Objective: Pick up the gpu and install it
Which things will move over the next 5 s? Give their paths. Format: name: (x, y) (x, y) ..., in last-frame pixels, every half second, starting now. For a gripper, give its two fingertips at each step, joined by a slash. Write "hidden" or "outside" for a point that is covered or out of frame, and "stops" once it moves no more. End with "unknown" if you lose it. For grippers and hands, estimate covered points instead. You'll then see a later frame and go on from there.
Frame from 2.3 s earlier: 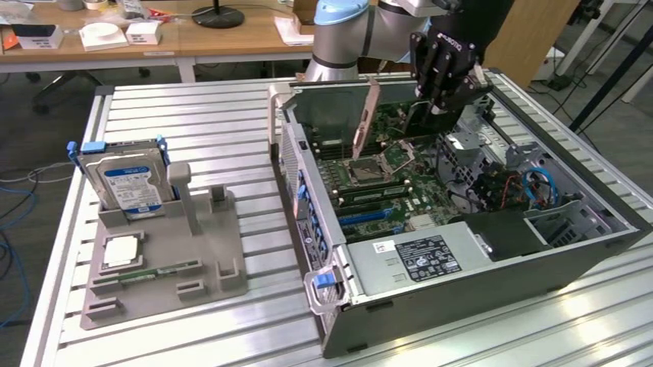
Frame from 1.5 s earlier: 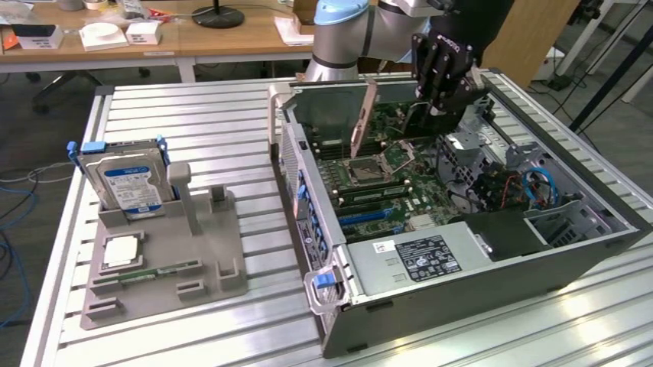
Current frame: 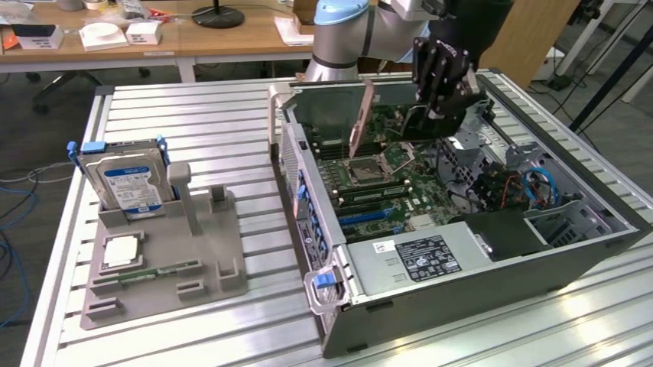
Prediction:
graphics card with metal bracket: (409, 122) (409, 123) (408, 123) (408, 125) (407, 127) (406, 130) (406, 131) (406, 132) stops
gripper: (418, 121)/(424, 129) (418, 122)/(423, 130) (418, 123)/(423, 131) (418, 124)/(423, 132) (417, 127)/(422, 135) (416, 130)/(421, 138) (415, 131)/(421, 139) stops

